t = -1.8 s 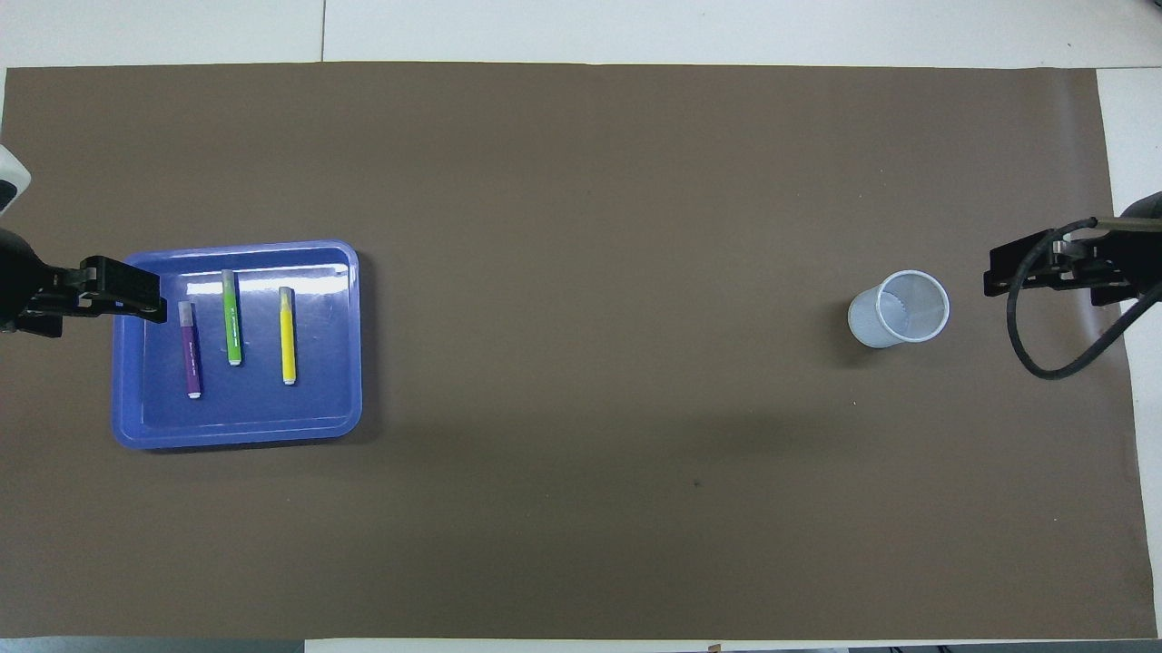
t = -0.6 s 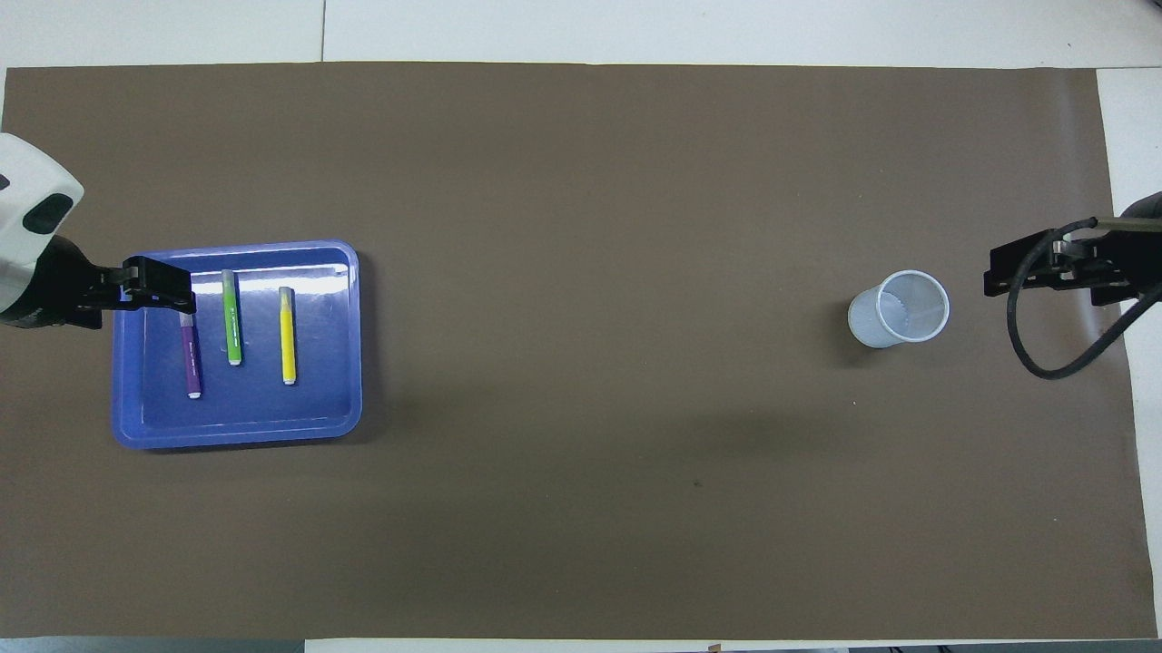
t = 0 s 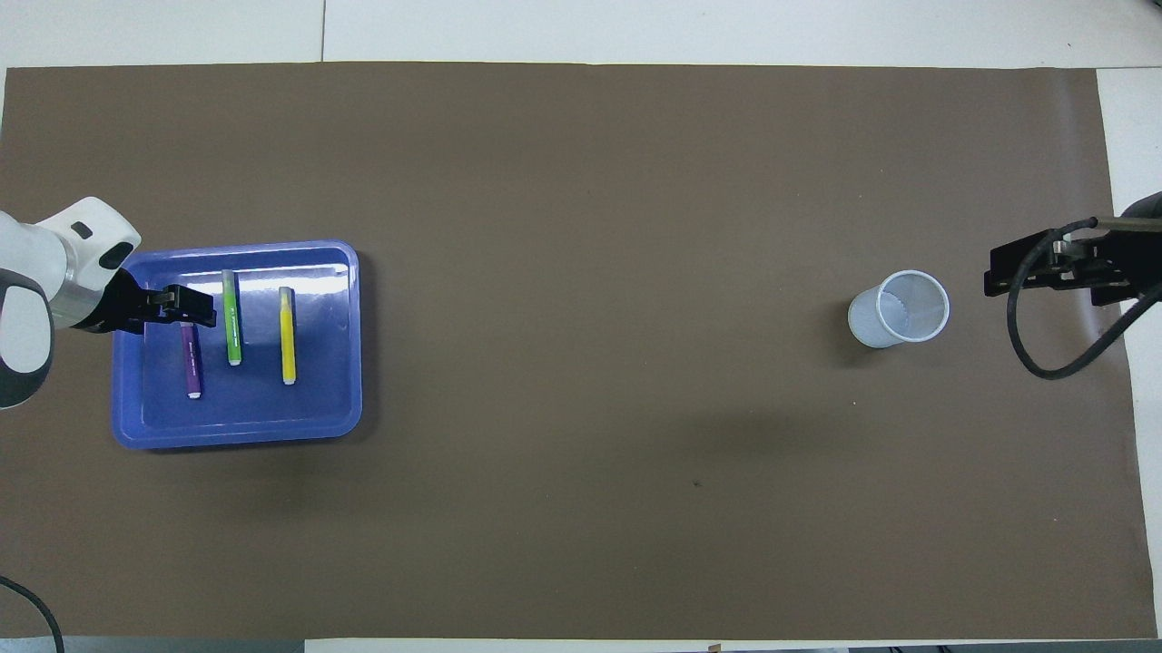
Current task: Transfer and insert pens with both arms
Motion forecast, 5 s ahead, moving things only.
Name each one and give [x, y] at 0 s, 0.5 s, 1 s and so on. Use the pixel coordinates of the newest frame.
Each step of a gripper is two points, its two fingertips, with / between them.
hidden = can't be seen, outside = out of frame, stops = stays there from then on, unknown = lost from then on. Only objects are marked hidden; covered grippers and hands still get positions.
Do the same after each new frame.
purple pen: [191, 350] [191, 350] [191, 350] [191, 350] [189, 350] [185, 350] [178, 345] [159, 330] [255, 312] [340, 294] [443, 309]
robot's left gripper: [213, 319]/[145, 326] [208, 334]/[149, 337] [205, 334]/[157, 336] [203, 333]/[169, 335] [201, 333]/[173, 334] [193, 333]/[182, 334] [188, 329]/[177, 330] [165, 314]/[153, 317] [251, 294]/[242, 305] [328, 282]/[324, 297] [457, 308]/[458, 324]
robot's right gripper: [1093, 293]/[992, 284] [1093, 293]/[992, 284] [1093, 293]/[992, 284] [1093, 293]/[992, 284] [1095, 293]/[994, 285] [1096, 293]/[995, 285] [1096, 293]/[995, 285] [1095, 293]/[993, 285] [1057, 288]/[958, 282] [912, 285]/[828, 276] [788, 307]/[710, 278]

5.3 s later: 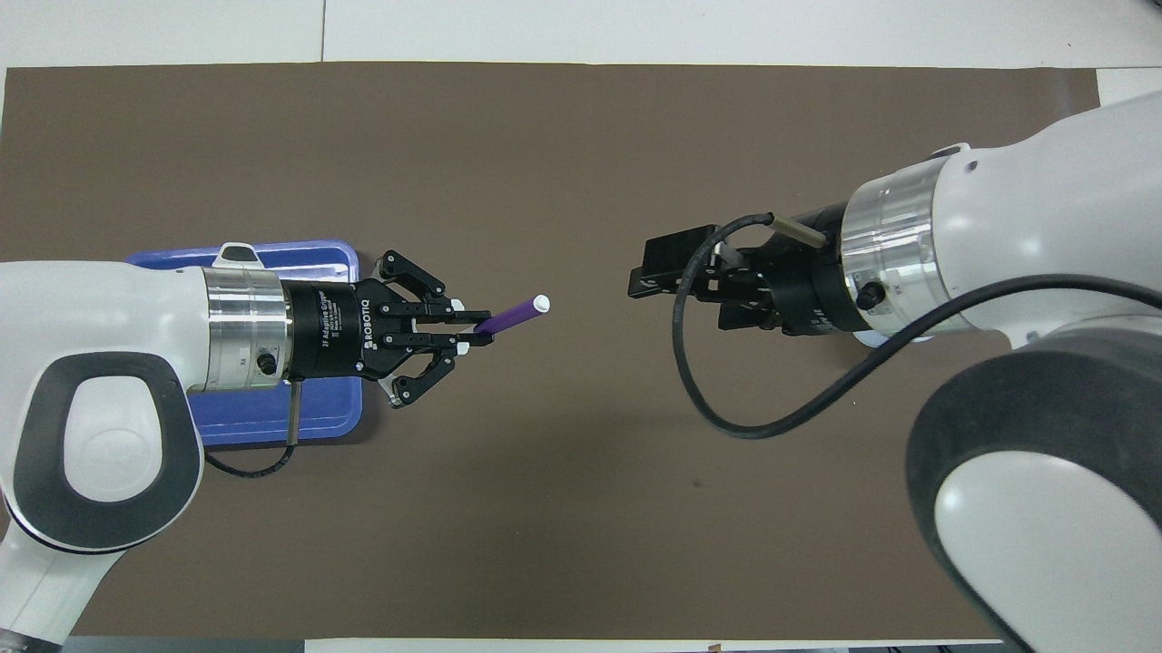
purple pen: [503, 321] [531, 321] [530, 319] [527, 319] [526, 317] [543, 308] [675, 276] [842, 258] [932, 273] [932, 298] [923, 309]
robot's left gripper: [488, 321]/[490, 336] [517, 326]/[521, 341] [513, 321]/[518, 336] [511, 321]/[516, 336] [510, 318]/[515, 333] [512, 316]/[518, 334] [474, 276]/[504, 359] [417, 291]/[432, 376] [314, 309]/[308, 390] [255, 327]/[219, 389] [250, 331]/[191, 357]
robot's right gripper: [718, 317]/[636, 287] [651, 312]/[570, 289] [604, 316]/[527, 299] [572, 304]/[535, 296] [558, 295]/[540, 291] [562, 292]/[546, 289] [703, 240]/[688, 237] [872, 229]/[858, 230] [974, 250]/[958, 253] [969, 275]/[955, 278] [966, 285]/[952, 287]

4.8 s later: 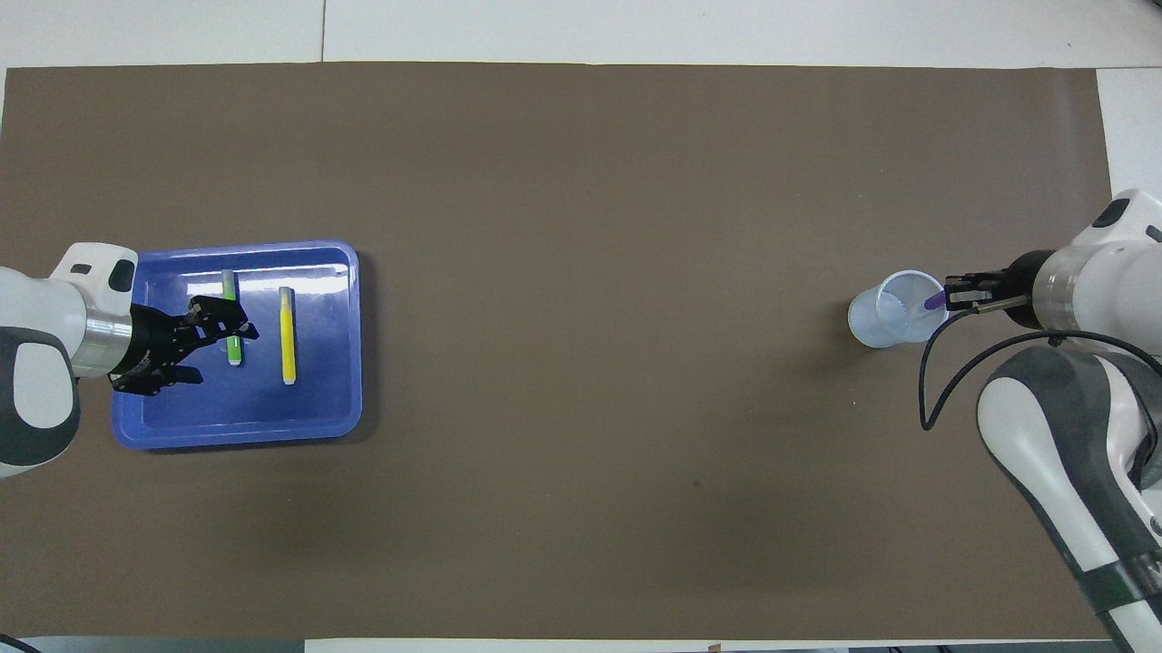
purple pen: [926, 307] [919, 312] [915, 314] [912, 300] [899, 307] stops
green pen: [231, 317] [231, 317] [231, 317] [231, 317] [224, 319] [218, 321] [190, 309] [231, 297] [330, 283] [469, 292] [593, 323]
robot's left gripper: [254, 333]/[202, 375] [252, 328]/[192, 342] [252, 312]/[195, 320] [249, 309]/[205, 315] [232, 309]/[221, 310] [229, 311]/[218, 312] [200, 299]/[188, 301] [224, 282]/[214, 291] [342, 277]/[337, 291] [466, 282]/[465, 298] [596, 319]/[599, 334]
robot's right gripper: [965, 282]/[951, 285] [958, 289]/[945, 291] [953, 292]/[938, 294] [980, 285]/[921, 294] [1012, 262]/[934, 271] [1042, 255]/[954, 258] [1041, 265]/[943, 265] [1086, 274]/[983, 271] [1097, 283]/[992, 280] [1065, 287]/[965, 283] [931, 270]/[846, 259]

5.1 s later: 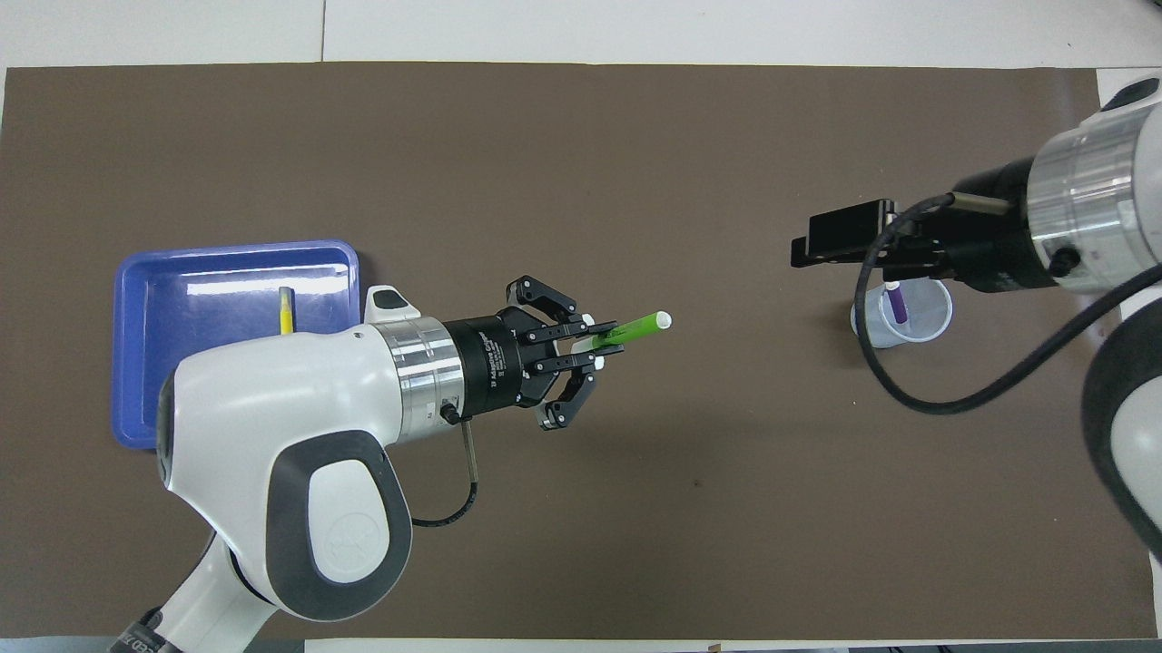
green pen: [625, 334] [628, 337] [620, 322] [612, 317] [612, 316] [647, 304] [750, 271] [856, 254] [924, 267] [930, 288] [922, 300]
robot's left gripper: [614, 331]/[618, 347] [617, 335]/[622, 350] [610, 321]/[616, 336] [606, 314]/[612, 329] [606, 312]/[612, 327] [592, 292]/[613, 336] [533, 252]/[574, 333] [437, 283]/[447, 368] [348, 311]/[331, 394] [302, 325]/[251, 383] [306, 317]/[245, 341]
robot's right gripper: [878, 269]/[793, 255] [765, 277]/[682, 267] [705, 287]/[624, 280] [677, 296]/[614, 293] [646, 296]/[630, 295] [654, 291]/[639, 290] [759, 245]/[744, 244] [905, 226]/[889, 228] [963, 250]/[949, 254] [959, 273]/[946, 278] [954, 284]/[940, 288]

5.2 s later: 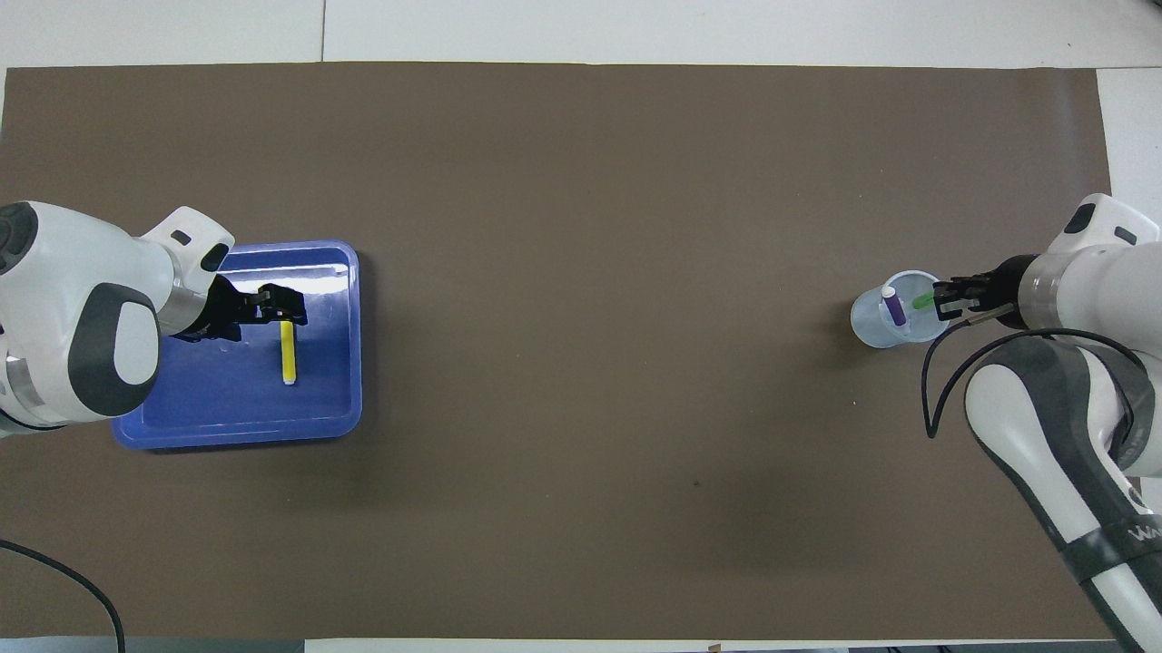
yellow pen: [287, 336] [287, 336] [285, 336] [279, 335] [252, 328] [243, 308] [302, 277] [434, 291] [542, 305] [596, 307] [605, 303]
robot's left gripper: [304, 319]/[243, 334] [307, 325]/[254, 330] [301, 325]/[266, 328] [289, 324]/[278, 325] [262, 316]/[251, 318] [240, 290]/[229, 297] [286, 256]/[282, 271] [431, 287]/[429, 304] [562, 312]/[565, 328] [583, 306]/[588, 322] [591, 306]/[596, 321]
robot's right gripper: [951, 286]/[938, 290] [951, 286]/[933, 292] [1004, 268]/[933, 282] [1026, 249]/[947, 253] [1042, 247]/[951, 248] [1089, 261]/[988, 261] [1093, 271]/[991, 271] [984, 274]/[897, 272] [797, 262]/[716, 245] [717, 280]/[634, 267] [687, 280]/[606, 271]

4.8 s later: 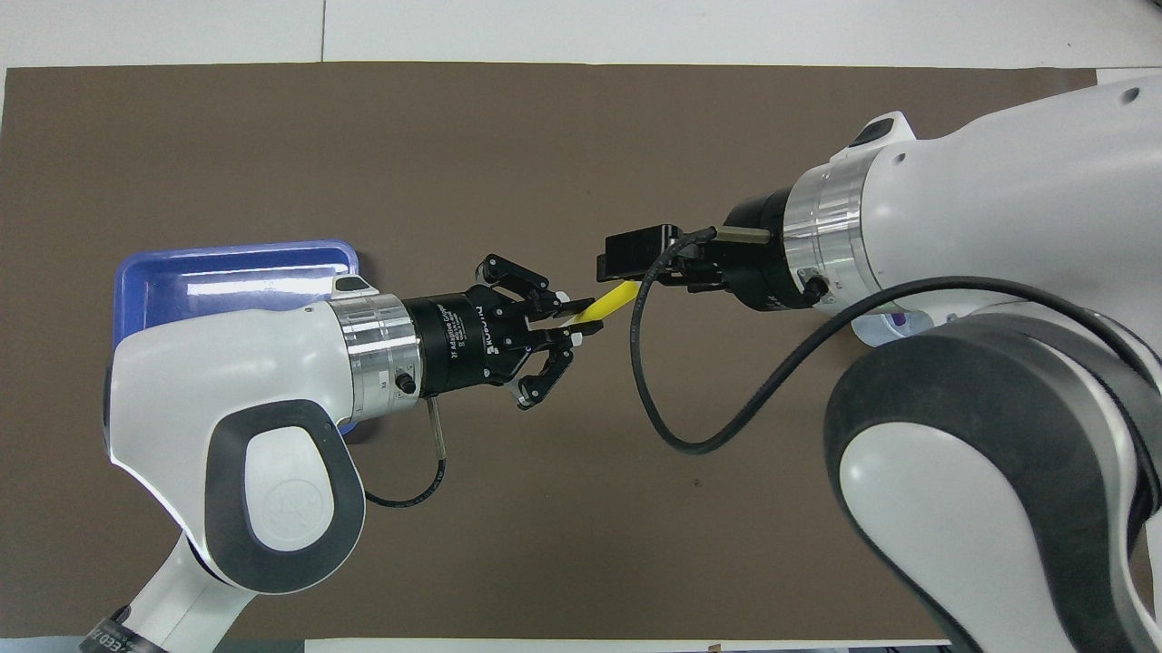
yellow pen: [606, 305] [603, 301] [603, 301] [615, 296] [704, 270] [847, 255] [867, 280] [887, 304] [906, 326] [899, 316] [892, 306]
robot's left gripper: [592, 308]/[598, 323] [590, 304]/[595, 319] [590, 304]/[596, 319] [578, 284]/[595, 323] [507, 244]/[543, 327] [404, 273]/[410, 362] [356, 285]/[320, 362] [257, 309]/[174, 344] [181, 338]/[80, 352] [171, 314]/[76, 327] [163, 313]/[63, 323]
robot's right gripper: [688, 281]/[605, 271] [677, 280]/[609, 273] [640, 279]/[625, 278] [646, 274]/[631, 273] [737, 246]/[721, 246] [891, 228]/[876, 232] [961, 270]/[946, 275] [955, 288]/[941, 293] [935, 304]/[922, 308] [931, 305]/[915, 310] [969, 288]/[898, 303]

